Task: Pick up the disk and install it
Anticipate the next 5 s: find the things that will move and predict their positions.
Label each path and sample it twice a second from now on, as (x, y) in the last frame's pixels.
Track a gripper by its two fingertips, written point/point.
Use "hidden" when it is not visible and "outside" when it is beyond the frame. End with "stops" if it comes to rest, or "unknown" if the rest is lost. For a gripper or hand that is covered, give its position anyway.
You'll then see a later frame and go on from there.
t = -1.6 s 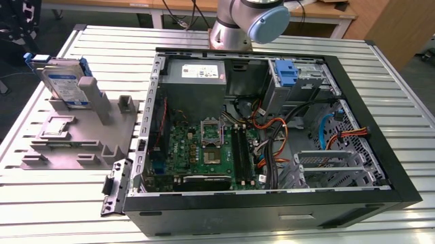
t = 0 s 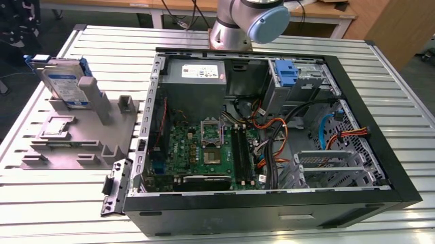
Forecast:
gripper: (37, 49)/(32, 53) (40, 48)/(30, 57) (42, 49)/(31, 60) (44, 50)/(33, 61) (45, 51)/(35, 62) (46, 52)/(36, 63) (46, 53)/(36, 65) stops

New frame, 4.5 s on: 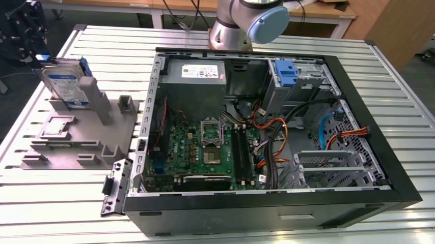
gripper: (46, 56)/(37, 67) (46, 56)/(37, 67) (46, 56)/(37, 67) (46, 56)/(38, 68) (46, 57)/(39, 69) (47, 59)/(40, 71) (48, 62)/(41, 74) (48, 63)/(42, 75) (49, 64)/(42, 76) stops

